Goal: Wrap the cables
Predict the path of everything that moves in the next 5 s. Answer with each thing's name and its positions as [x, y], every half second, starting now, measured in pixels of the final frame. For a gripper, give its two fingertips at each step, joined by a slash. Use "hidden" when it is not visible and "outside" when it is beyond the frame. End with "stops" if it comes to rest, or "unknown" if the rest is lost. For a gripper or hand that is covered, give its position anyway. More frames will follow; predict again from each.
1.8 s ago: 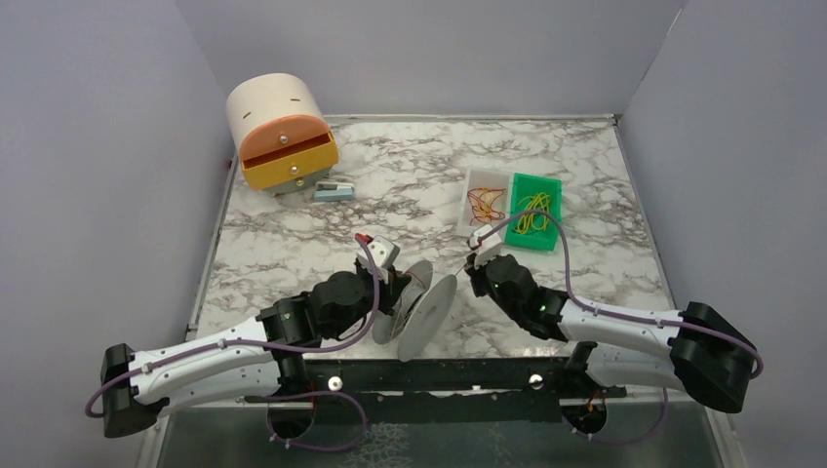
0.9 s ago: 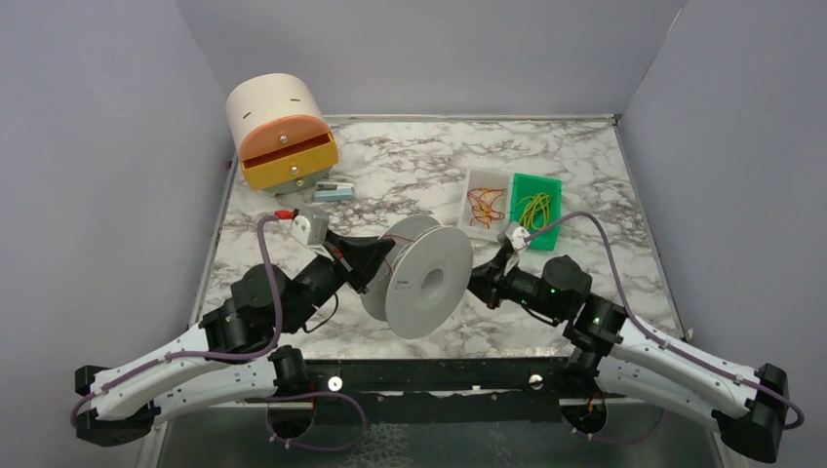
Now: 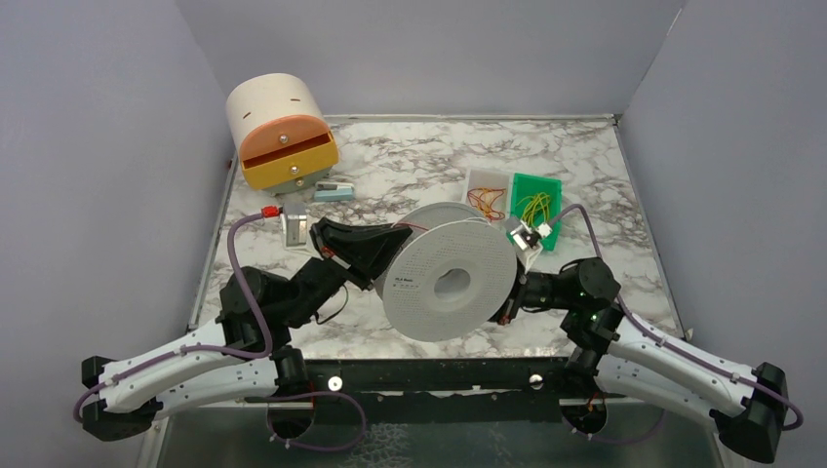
grey plastic spool: [446, 270] [445, 260] [445, 250] [445, 252] [446, 257] [445, 260] [439, 259] [433, 259] [424, 254] [411, 242] [402, 233]
thin red wire: [421, 237] hidden hidden hidden hidden [414, 234] [417, 239] [419, 243] [415, 242] [404, 233] [401, 225]
robot's left gripper: [409, 224]/[409, 224] [414, 215]/[414, 215] [403, 219]/[403, 219] [394, 216]/[394, 216] [399, 220]/[399, 220] [397, 224]/[397, 224] [390, 223]/[390, 223] [391, 223]/[391, 223] [383, 223]/[383, 223] [372, 213]/[372, 213] [382, 201]/[382, 201]
robot's right gripper: [446, 306]/[446, 306] [450, 289]/[450, 289] [444, 275]/[444, 275] [438, 271]/[438, 271] [443, 274]/[443, 273] [454, 284]/[452, 279] [467, 281]/[465, 275] [471, 280]/[471, 279] [487, 271]/[487, 271] [489, 274]/[494, 273] [489, 270]/[496, 269]

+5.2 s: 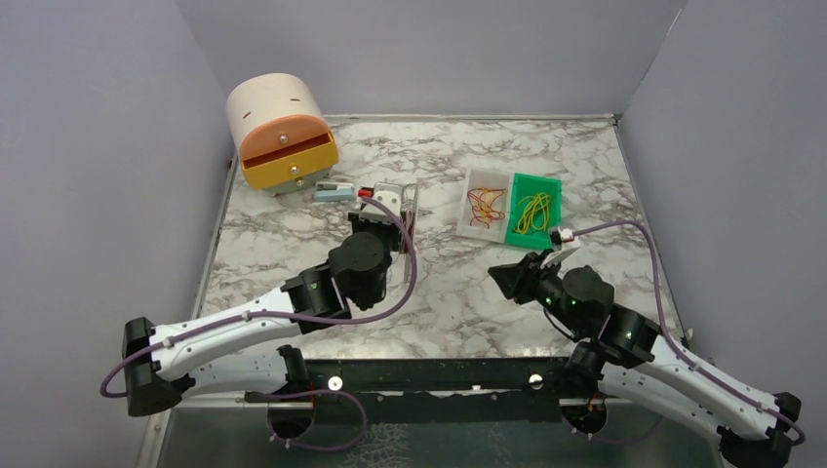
robot's left gripper: [384, 199]/[384, 199] [394, 198]/[394, 198] [407, 201]/[407, 201] [416, 202]/[416, 202] [417, 206]/[417, 206] [413, 209]/[421, 219] [416, 216]/[432, 232] [421, 213]/[445, 230] [428, 205]/[458, 223] [417, 189]/[454, 204] [383, 199]/[423, 213]
robot's right gripper: [490, 269]/[497, 267] [488, 270]/[496, 267] [488, 270]/[496, 268] [486, 274]/[494, 272] [486, 274]/[493, 272] [486, 275]/[494, 273] [487, 276]/[495, 274] [498, 274]/[506, 272] [506, 271]/[513, 269] [487, 278]/[501, 274] [452, 272]/[486, 258]

